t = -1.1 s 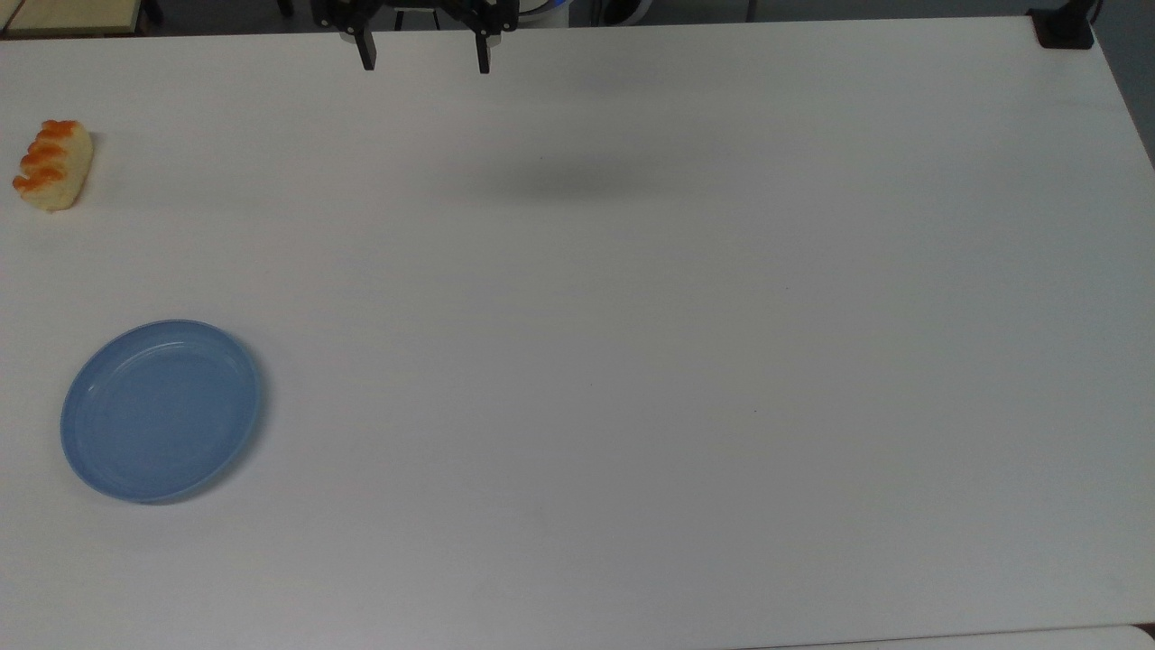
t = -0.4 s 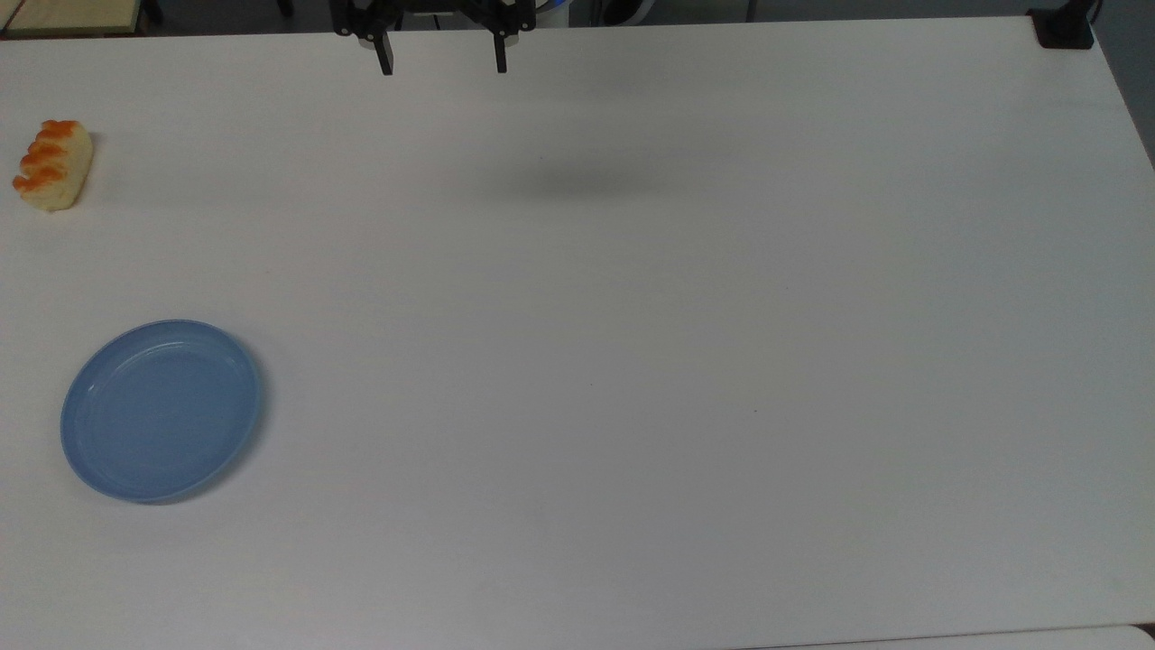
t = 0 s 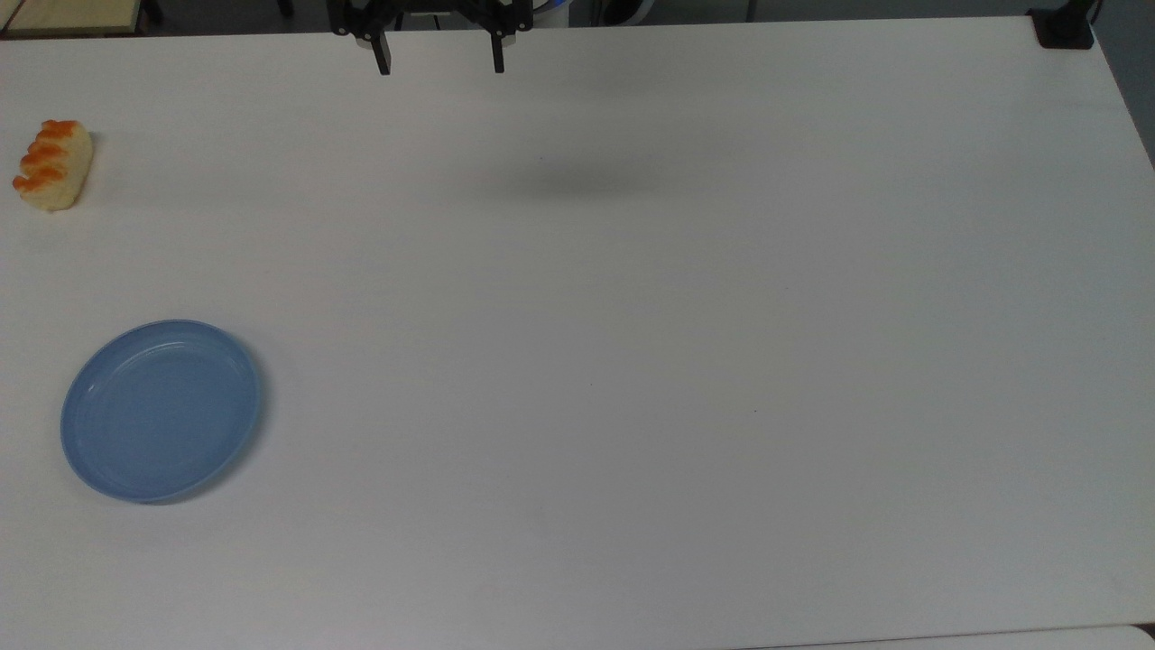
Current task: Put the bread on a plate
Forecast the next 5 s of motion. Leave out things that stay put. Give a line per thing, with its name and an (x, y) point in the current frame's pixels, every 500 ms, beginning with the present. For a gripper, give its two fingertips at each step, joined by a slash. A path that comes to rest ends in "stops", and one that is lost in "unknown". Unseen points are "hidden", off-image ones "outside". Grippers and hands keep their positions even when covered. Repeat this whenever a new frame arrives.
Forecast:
black two-finger gripper: (384, 74)/(500, 72) (382, 68)/(496, 66) (375, 63)/(488, 61) outside outside (0, 85)/(65, 105) (0, 119)/(75, 141) (1, 122)/(75, 144) (12, 140)/(78, 160) (34, 164)/(78, 177) (39, 181)/(78, 196)

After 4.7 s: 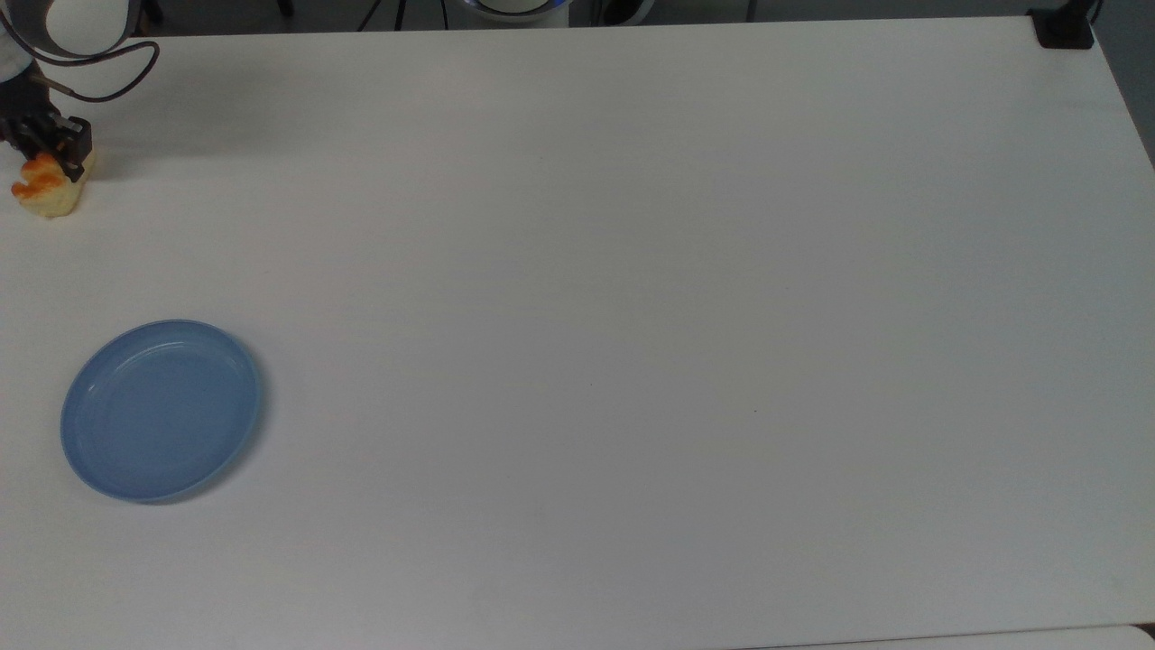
toasted bread roll: (54, 173) (56, 196) (82, 248) (111, 322) (138, 385) (153, 397) (164, 406) stops
black two-finger gripper: (38, 168)/(76, 181) (40, 190)/(79, 206) (64, 239)/(103, 257) (95, 312)/(132, 332) (119, 370)/(155, 393) (106, 359)/(156, 387) (103, 292)/(170, 322) (126, 108)/(213, 132) outside (350, 74)/(466, 78) (349, 77)/(464, 81)

